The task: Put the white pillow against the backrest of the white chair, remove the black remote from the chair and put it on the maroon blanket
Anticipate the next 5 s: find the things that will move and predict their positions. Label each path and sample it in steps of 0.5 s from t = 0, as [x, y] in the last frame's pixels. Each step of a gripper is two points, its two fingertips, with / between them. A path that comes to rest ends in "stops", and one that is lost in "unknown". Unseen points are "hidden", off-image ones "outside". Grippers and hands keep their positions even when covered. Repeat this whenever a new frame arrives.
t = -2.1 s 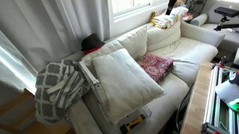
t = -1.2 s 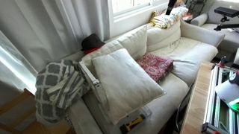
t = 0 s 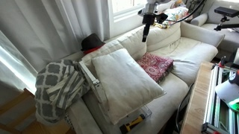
gripper: [144, 42]/[145, 42] [142, 42]/[143, 42] [142, 48]/[142, 46] [139, 57]/[138, 55] [139, 63]/[138, 61] [137, 66]/[136, 64] [135, 65]/[135, 64] [135, 62]/[135, 61] [132, 55]/[132, 55] [130, 54]/[130, 53] [130, 54]/[130, 53]

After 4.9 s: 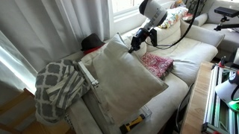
white pillow: [125, 80] [124, 79] [122, 79] [120, 79] [120, 78] [118, 79] [111, 80] [105, 82] [101, 82] [101, 82] [103, 81]
gripper: [131, 54]/[130, 54] [128, 52]/[127, 51] [119, 48]/[119, 48] [111, 49]/[111, 49] [111, 49]/[111, 49] [108, 52]/[108, 52] [98, 52]/[97, 52] [88, 56]/[87, 56] [81, 59]/[80, 59] [81, 58]/[80, 59] [82, 54]/[77, 57]

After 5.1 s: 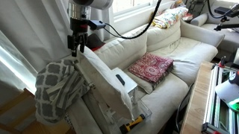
gripper: [82, 52]/[75, 56] [82, 49]/[73, 54] [81, 43]/[71, 46] [94, 38]/[87, 39] [114, 51]/[111, 50] [113, 50]/[110, 49] [119, 57]/[114, 57] [122, 68]/[117, 69] [122, 72]/[117, 75] [124, 75]/[117, 78] [123, 76]/[116, 79]

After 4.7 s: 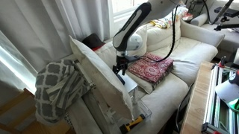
black remote: [120, 80] [120, 80] [120, 80] [120, 80] [121, 79] [122, 79] [124, 76] [128, 70] [128, 70] [137, 64] [145, 61]
gripper: [123, 75]/[116, 79] [124, 76]/[117, 79] [124, 76]/[116, 79] [124, 77]/[117, 80] [124, 78]/[118, 81] [123, 79]/[119, 80] [126, 76]/[122, 78] [130, 70]/[126, 71] [130, 70]/[126, 71] [138, 65]/[134, 66] [148, 60]/[145, 62]

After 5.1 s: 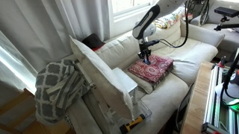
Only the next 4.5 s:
black remote: [146, 61] [146, 61] [146, 61] [145, 64] [145, 67] [143, 70] stops
gripper: [148, 61]/[145, 62] [147, 61]/[144, 62] [147, 61]/[144, 62] [148, 63]/[145, 65] [146, 67]/[144, 68] [145, 65]/[142, 68] [145, 59]/[141, 62] [145, 52]/[141, 57] [149, 50]/[145, 54] [157, 49]/[152, 52]

